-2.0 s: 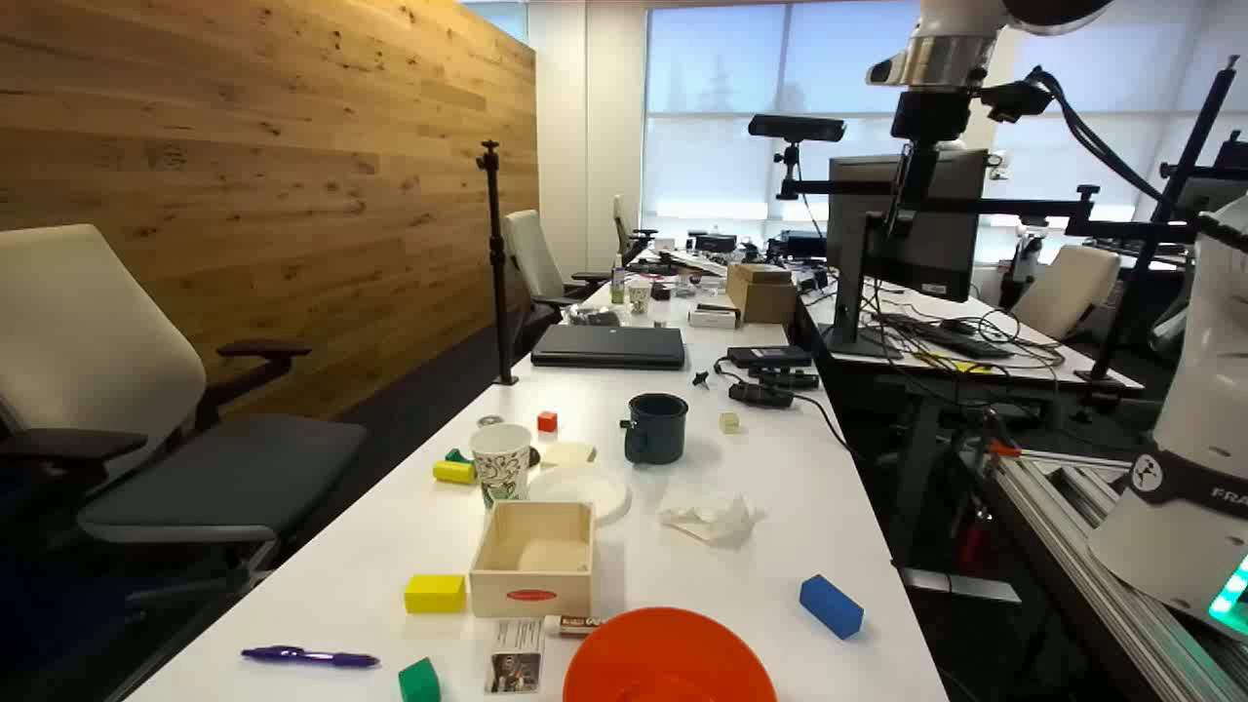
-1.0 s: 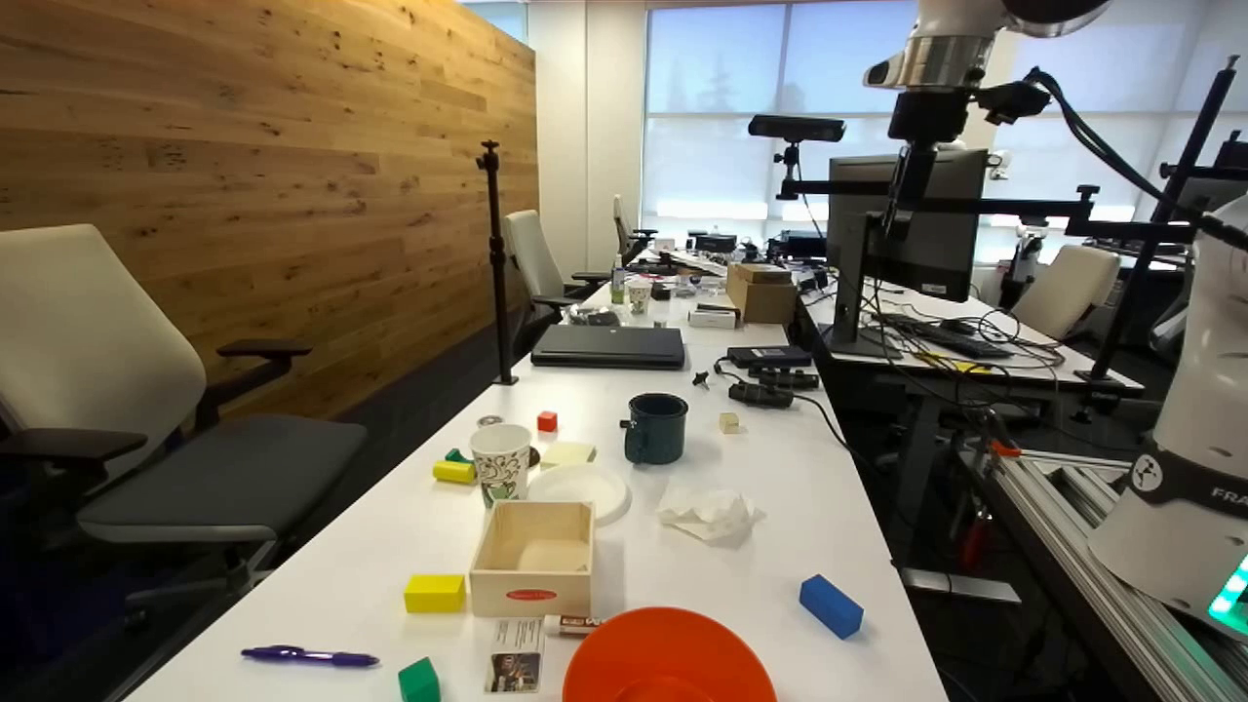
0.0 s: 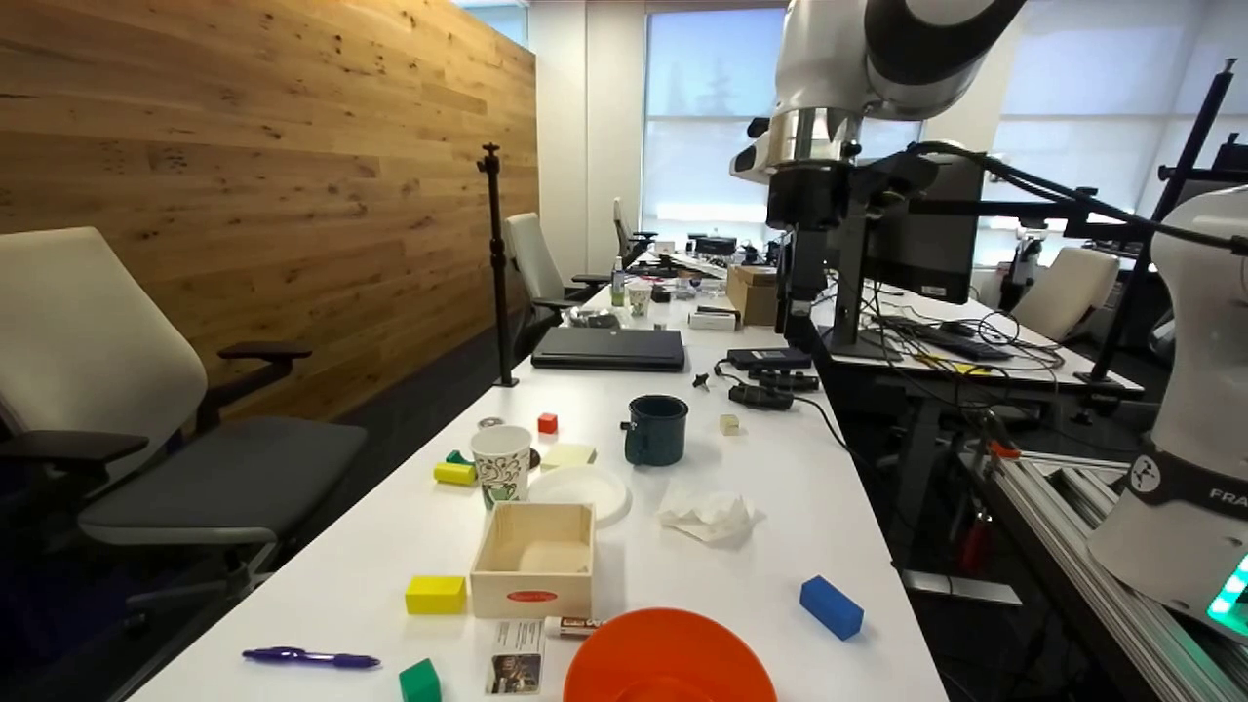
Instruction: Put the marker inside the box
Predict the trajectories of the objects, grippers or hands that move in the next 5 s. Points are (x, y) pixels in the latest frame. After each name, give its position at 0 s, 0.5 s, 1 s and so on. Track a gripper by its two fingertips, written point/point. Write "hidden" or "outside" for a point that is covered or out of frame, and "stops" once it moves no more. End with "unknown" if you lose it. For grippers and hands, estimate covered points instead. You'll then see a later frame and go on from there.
gripper: (783, 334)/(792, 340) (776, 352)/(790, 357) (708, 413)/(733, 400) (639, 499)/(655, 488) (568, 571)/(553, 570) (563, 572)/(547, 572) (549, 637)/(524, 642) (531, 671)/(502, 681) outside outside outside

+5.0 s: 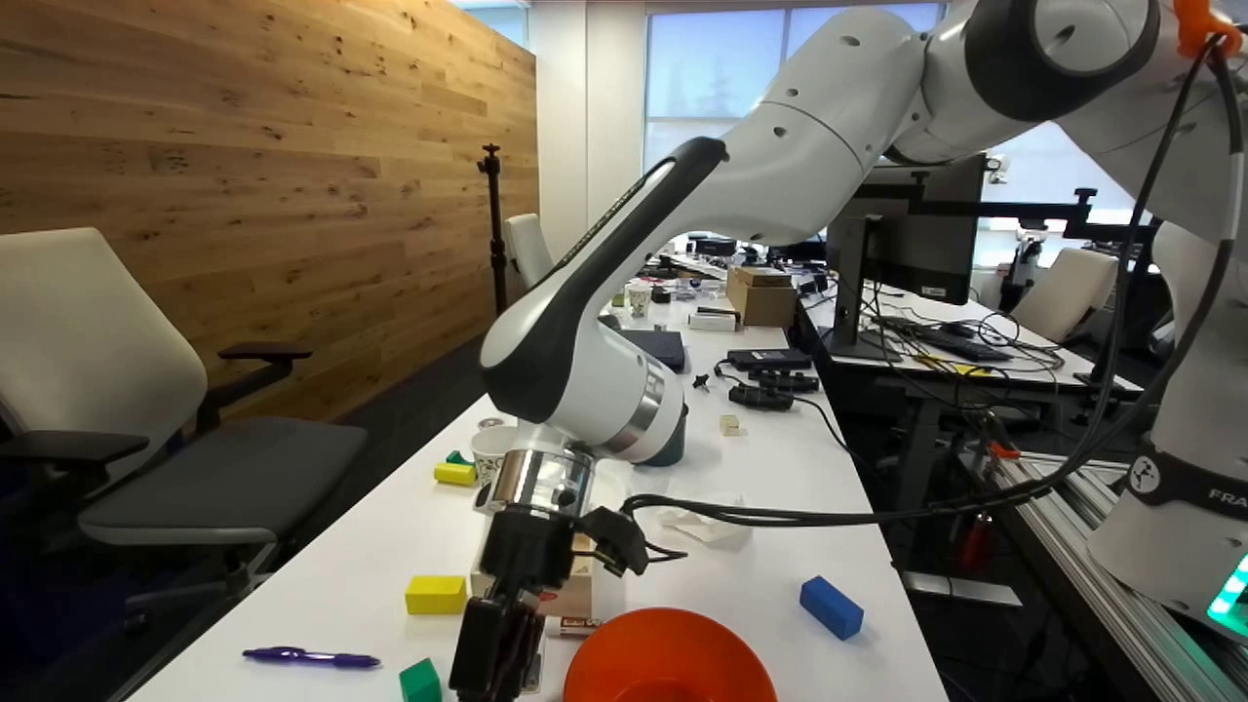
gripper: outside outside outside outside outside outside outside outside (383, 616)/outside (490, 481)/(457, 548) (583, 389)/(552, 446)

